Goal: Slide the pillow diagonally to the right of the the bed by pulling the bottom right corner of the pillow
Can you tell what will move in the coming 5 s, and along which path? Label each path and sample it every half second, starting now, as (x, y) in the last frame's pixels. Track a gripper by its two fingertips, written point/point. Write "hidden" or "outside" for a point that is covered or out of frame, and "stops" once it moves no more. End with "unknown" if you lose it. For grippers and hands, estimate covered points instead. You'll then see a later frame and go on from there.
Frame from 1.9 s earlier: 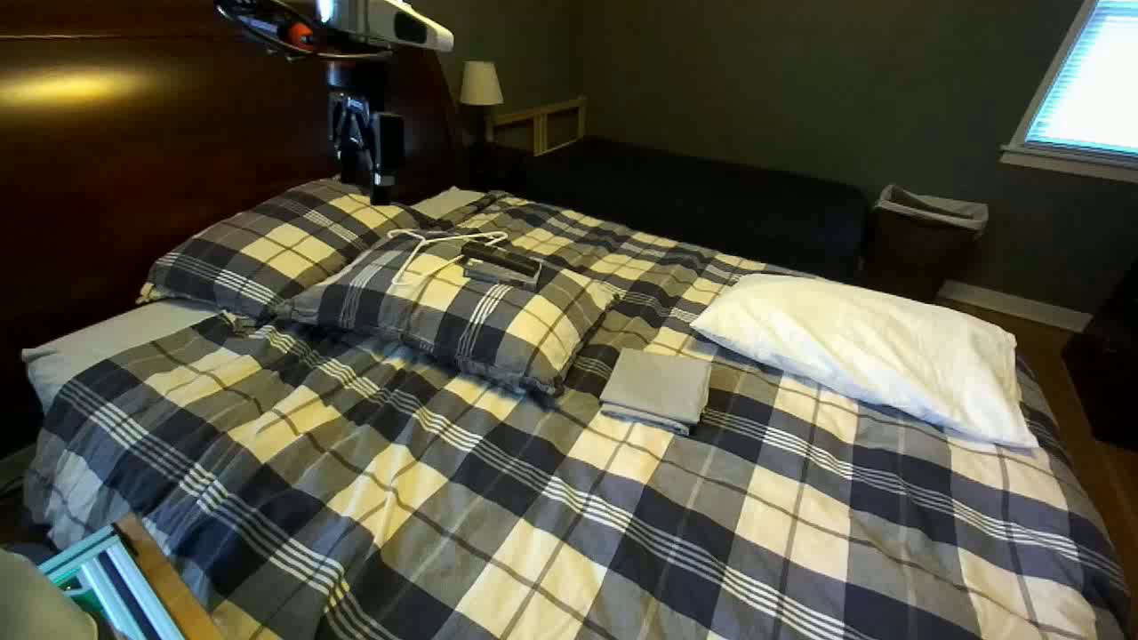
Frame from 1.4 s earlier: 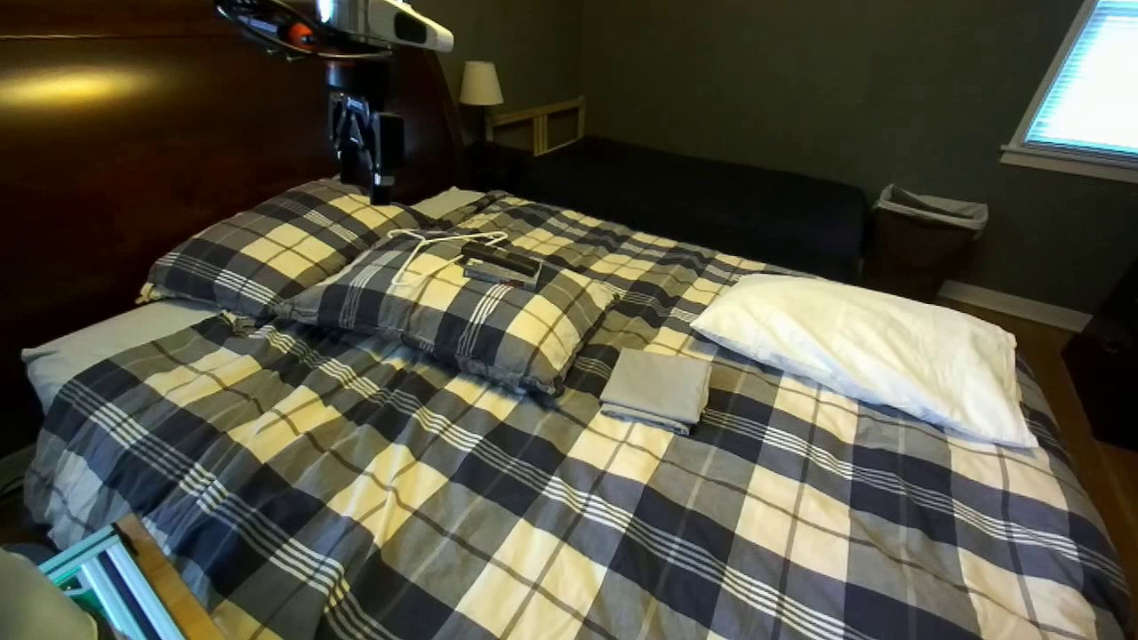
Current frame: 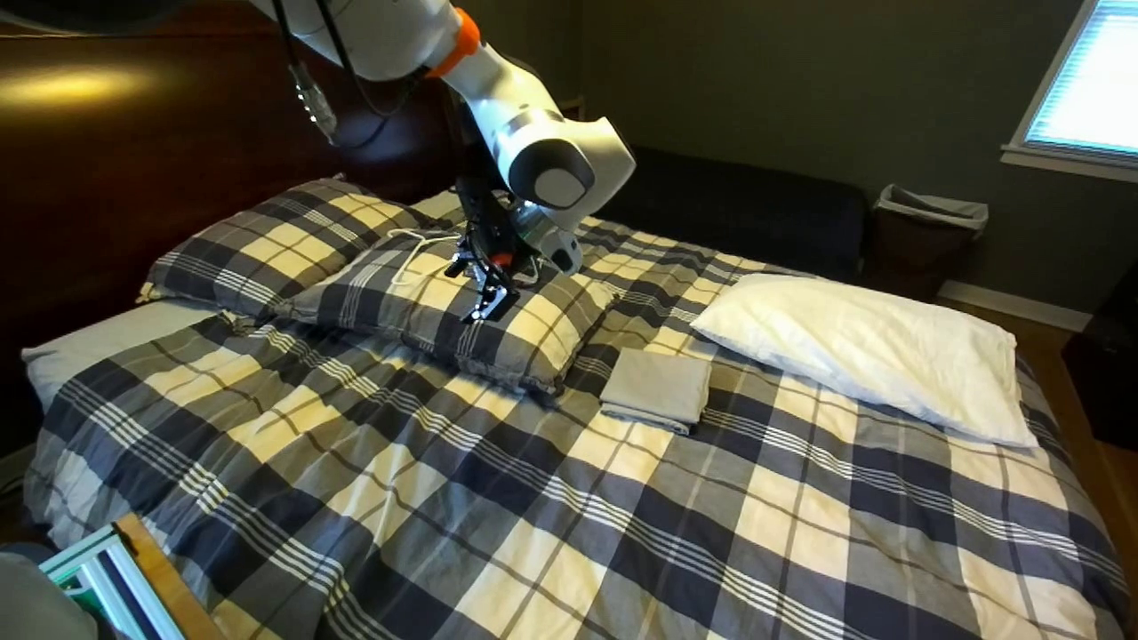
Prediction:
gripper: (465, 324)/(450, 281) (477, 313)/(467, 269) (519, 355)/(525, 313) (537, 382)/(549, 345) (550, 382)/(560, 344) (569, 387)/(574, 347) (565, 404)/(563, 365) (564, 401)/(557, 361) (527, 382)/(525, 341) (540, 382)/(544, 341) (547, 402)/(557, 361)

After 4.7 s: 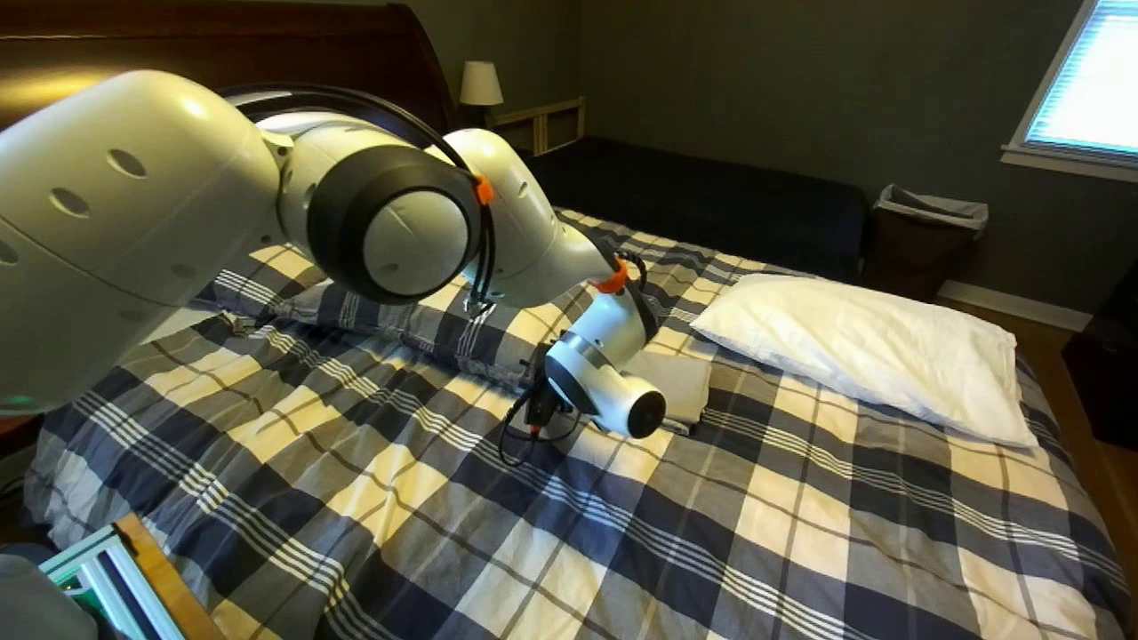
gripper: (545, 387)/(552, 346) (543, 406)/(553, 365) (544, 401)/(553, 363) (545, 379)/(549, 365) (551, 387)/(552, 385) (560, 398)/(561, 395) (584, 402)/(586, 399) (667, 502)/(670, 499) (672, 501)/(701, 482) (578, 427)/(607, 387) (538, 403)/(558, 362)

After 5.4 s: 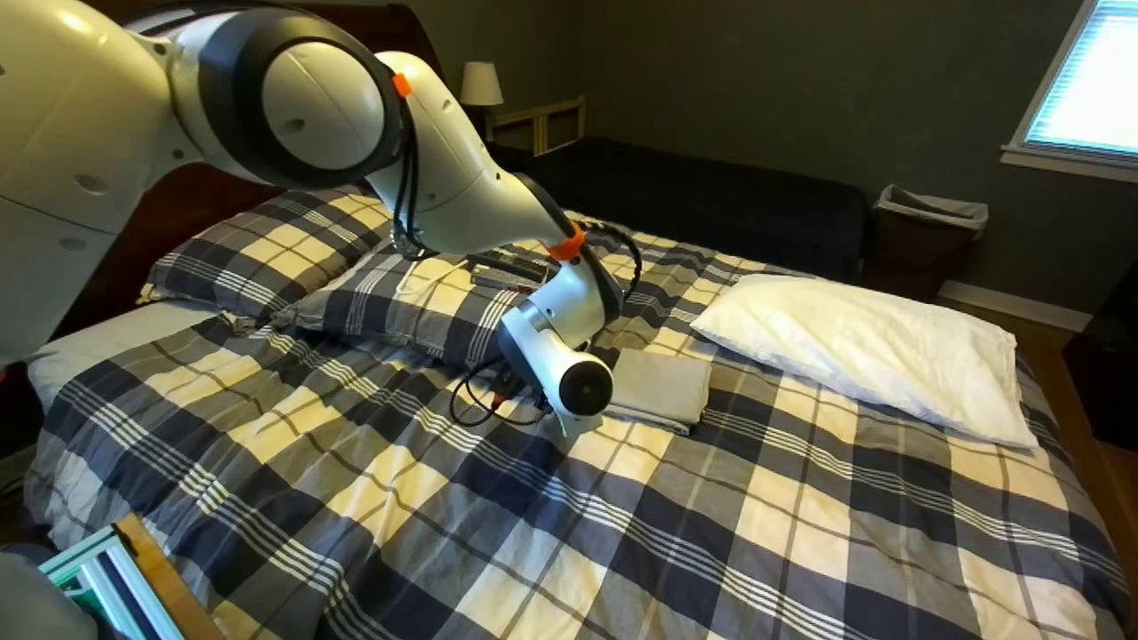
plaid pillow: (461, 313) (461, 313) (461, 313) (461, 313) (461, 313) (462, 313) (469, 317) (479, 325) (493, 347) (494, 354) (523, 396)
white clothes hanger: (445, 260) (445, 260) (445, 260) hidden hidden hidden hidden (463, 270) (477, 286) hidden hidden
flat grey box: (509, 281) (509, 281) (509, 281) (509, 281) (509, 281) (510, 280) hidden hidden hidden hidden (593, 349)
gripper: (544, 392)/(565, 353) (536, 395)/(557, 360) (535, 395)/(555, 361) (550, 388)/(569, 355) (553, 381)/(562, 365) (559, 372)/(561, 369) (573, 370)/(575, 367) (586, 382)/(590, 379) (608, 420)/(612, 417) (608, 438)/(612, 435) (641, 502)/(646, 501)

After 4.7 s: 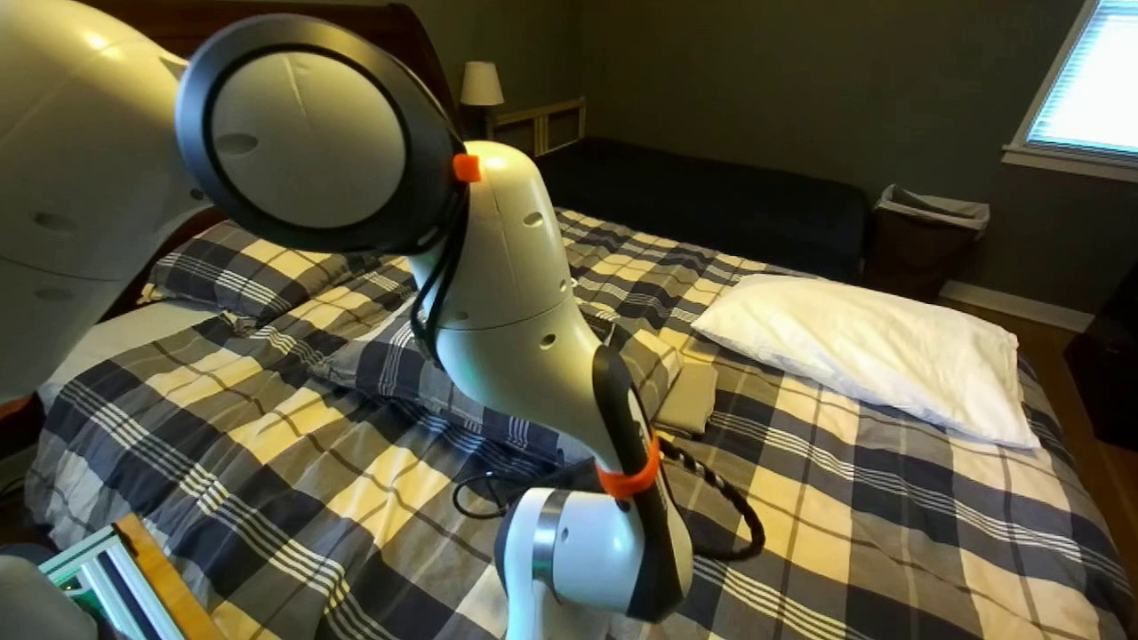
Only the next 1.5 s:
plaid pillow: (507, 368) (537, 421) (555, 453) (555, 453)
white clothes hanger: hidden (533, 345) hidden (530, 370)
flat grey box: (571, 325) (612, 370) hidden (626, 407)
gripper: (616, 467)/(621, 465) (675, 532)/(682, 531) (730, 582)/(760, 584) (670, 539)/(727, 522)

